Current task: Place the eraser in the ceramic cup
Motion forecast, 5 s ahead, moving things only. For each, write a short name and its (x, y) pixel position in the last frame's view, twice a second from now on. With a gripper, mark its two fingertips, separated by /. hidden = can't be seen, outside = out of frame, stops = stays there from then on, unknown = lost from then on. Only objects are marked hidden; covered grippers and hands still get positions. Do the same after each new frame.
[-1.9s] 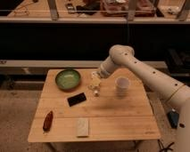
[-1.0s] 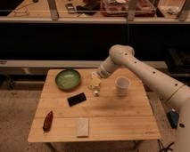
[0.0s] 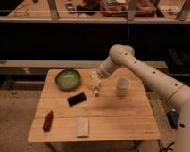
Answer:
robot's right gripper: (98, 76)/(90, 88) (98, 76)/(90, 88) (100, 72)/(90, 85) (98, 85)/(84, 98) (95, 91)/(81, 104) (97, 89)/(83, 102) (97, 89)/(83, 104) (94, 91)/(82, 107) (88, 90)/(78, 107) (90, 89)/(80, 105) (90, 91)/(80, 106)

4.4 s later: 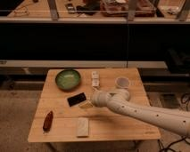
robot's right gripper: (90, 89)/(79, 105) (91, 91)/(80, 106) (89, 92)/(79, 107) (86, 92)/(76, 107) (88, 90)/(78, 105) (87, 90)/(78, 105) (87, 91)/(78, 105) (81, 91)/(74, 107) (84, 90)/(77, 106) (84, 91)/(78, 106) (86, 90)/(78, 105)

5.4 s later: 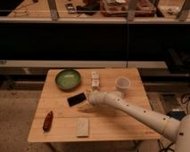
black eraser: (77, 100) (77, 100) (77, 100) (77, 100) (77, 100) (75, 100) (75, 100) (81, 101) (89, 102) (97, 101) (104, 100)
robot's right gripper: (85, 91)/(78, 106) (85, 92)/(77, 107) (83, 91)/(76, 106) (83, 90)/(75, 105) (82, 90)/(75, 105) (80, 94)/(77, 101) (79, 97)/(78, 98) (85, 101)/(84, 102) (93, 99)/(93, 101) (102, 99)/(101, 100) (108, 99)/(108, 100)

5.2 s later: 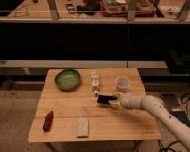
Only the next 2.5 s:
black eraser: (107, 100) (117, 97) (124, 95) (130, 94) (134, 93) (138, 92)
translucent plastic cup: (122, 86) (122, 86) (123, 86) (125, 84) (126, 84) (127, 83)
robot's right gripper: (112, 99)/(111, 100) (121, 97)/(120, 98) (129, 95)/(128, 95) (134, 94)/(134, 95) (137, 92)/(136, 93) (142, 92)/(141, 93)

